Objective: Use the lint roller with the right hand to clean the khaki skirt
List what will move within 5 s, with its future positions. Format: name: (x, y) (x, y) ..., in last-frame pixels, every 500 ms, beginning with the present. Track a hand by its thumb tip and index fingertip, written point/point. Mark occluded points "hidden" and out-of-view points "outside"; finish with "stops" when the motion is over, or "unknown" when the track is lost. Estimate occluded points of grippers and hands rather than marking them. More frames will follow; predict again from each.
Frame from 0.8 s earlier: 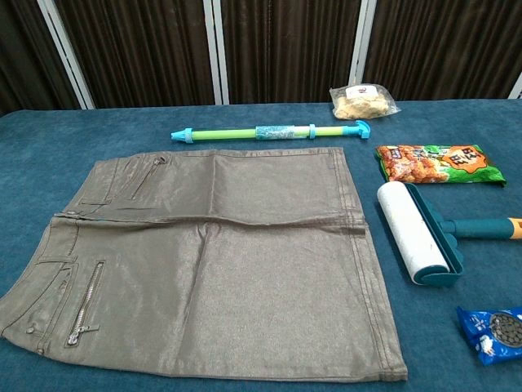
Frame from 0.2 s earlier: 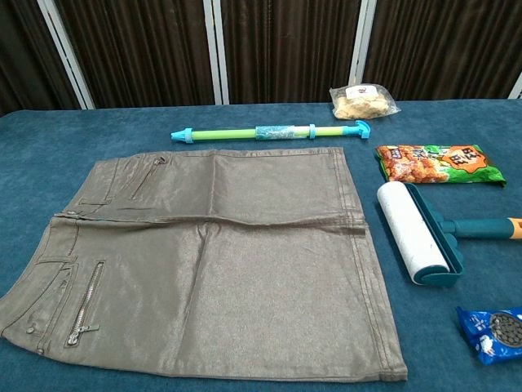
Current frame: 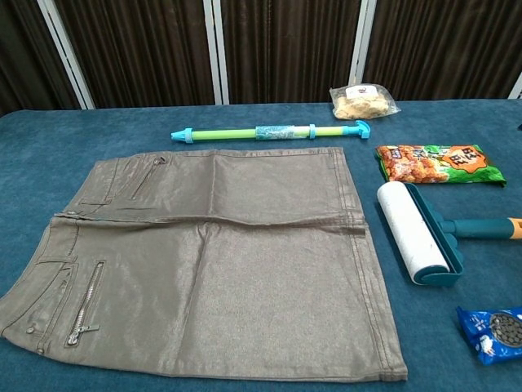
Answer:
teal lint roller: (435, 231) (435, 231) (435, 231) (430, 230) (420, 201) (355, 196) (290, 245) (264, 274) (326, 223) (311, 245) (275, 286)
right robot hand: outside (489, 225)/(442, 179) (482, 242)/(436, 201) (468, 236)/(442, 214) (459, 206)/(437, 187) (395, 185)/(369, 170) (331, 219)/(301, 209) (304, 242)/(273, 236) (363, 203)/(336, 200) (344, 219)/(316, 216) (306, 254)/(276, 251)

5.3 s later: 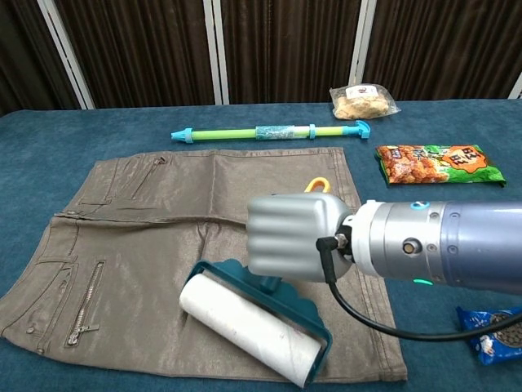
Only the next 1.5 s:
teal lint roller: (263, 304) (327, 232) (384, 207) (446, 190)
right robot hand: (294, 271)/(262, 269) (357, 209)/(329, 204) (417, 185)/(393, 182) (489, 175)/(469, 164)

